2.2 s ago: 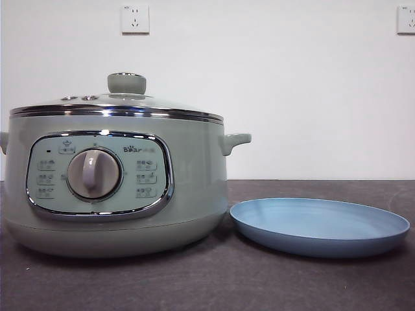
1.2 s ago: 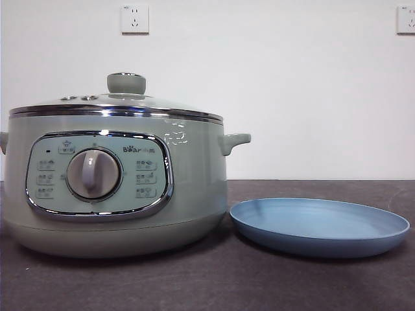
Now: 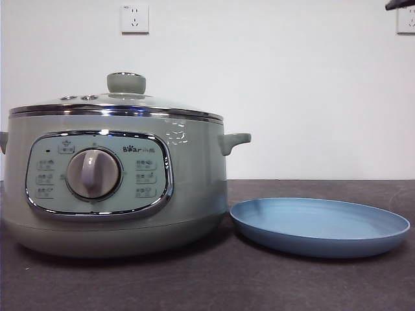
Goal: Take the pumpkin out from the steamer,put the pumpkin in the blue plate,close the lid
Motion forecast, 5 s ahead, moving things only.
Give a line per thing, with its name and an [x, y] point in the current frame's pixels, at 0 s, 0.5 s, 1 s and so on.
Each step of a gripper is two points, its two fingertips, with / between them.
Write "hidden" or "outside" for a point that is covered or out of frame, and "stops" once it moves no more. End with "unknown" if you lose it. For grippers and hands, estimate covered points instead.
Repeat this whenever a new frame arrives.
glass steamer lid: [117, 103] [117, 103] [117, 103] [117, 103] [117, 103] [117, 90] [101, 31] hidden hidden hidden hidden
left gripper: outside [84, 30]/[121, 1] [111, 82]/[160, 66] [111, 92]/[153, 83] [114, 89]/[145, 86] [114, 72]/[144, 71] outside outside outside outside outside
right gripper: [360, 0]/[386, 8] [360, 0]/[391, 14] [360, 0]/[392, 16] [361, 0]/[392, 18] [361, 0]/[393, 19] [359, 0]/[392, 20] [313, 0]/[345, 18] [203, 3]/[251, 39] [120, 73]/[174, 95] [100, 142]/[146, 147] [164, 92]/[207, 93]

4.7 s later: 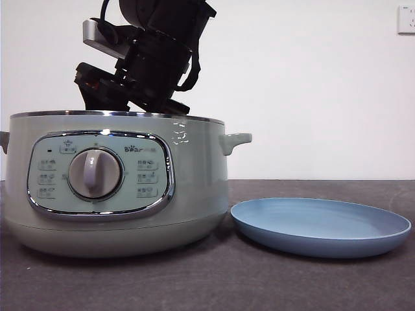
glass steamer lid: hidden hidden hidden hidden hidden hidden [115, 55] [118, 89] [119, 97] [121, 100] [119, 101]
small orange pumpkin: hidden [255, 38] [344, 60] [332, 154] [326, 204] [334, 210] stops
left gripper: outside outside outside outside outside outside [113, 33]/[143, 31] [114, 71]/[144, 69] [115, 81]/[145, 78] [117, 87]/[147, 83] [115, 87]/[145, 84]
right gripper: [102, 159]/[144, 162] [204, 50]/[246, 50] [308, 53]/[362, 46] [299, 146]/[349, 141] [294, 194]/[343, 188] [290, 137]/[353, 142] [331, 16]/[374, 29] [337, 0]/[377, 14] [338, 0]/[379, 14] [342, 0]/[385, 14] [342, 0]/[385, 14]

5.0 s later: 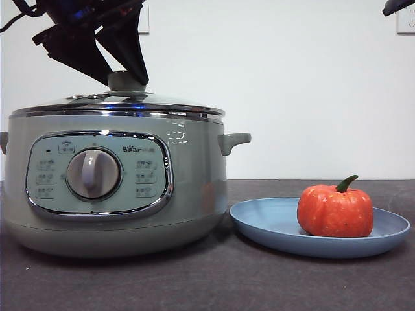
left gripper: [115, 87]/[145, 84] [115, 87]/[145, 84] [112, 89]/[144, 85] [112, 89]/[152, 82] [90, 40]/[134, 25] [63, 52]/[56, 7] [41, 59]/[10, 0] [26, 56]/[0, 0] outside outside outside
right gripper: [342, 0]/[385, 14] [342, 0]/[385, 14] [342, 0]/[385, 14] [342, 0]/[385, 14] [333, 1]/[381, 15] [355, 0]/[378, 20] [396, 24]/[390, 53] [414, 49]/[403, 79] [414, 55]/[405, 84] stops

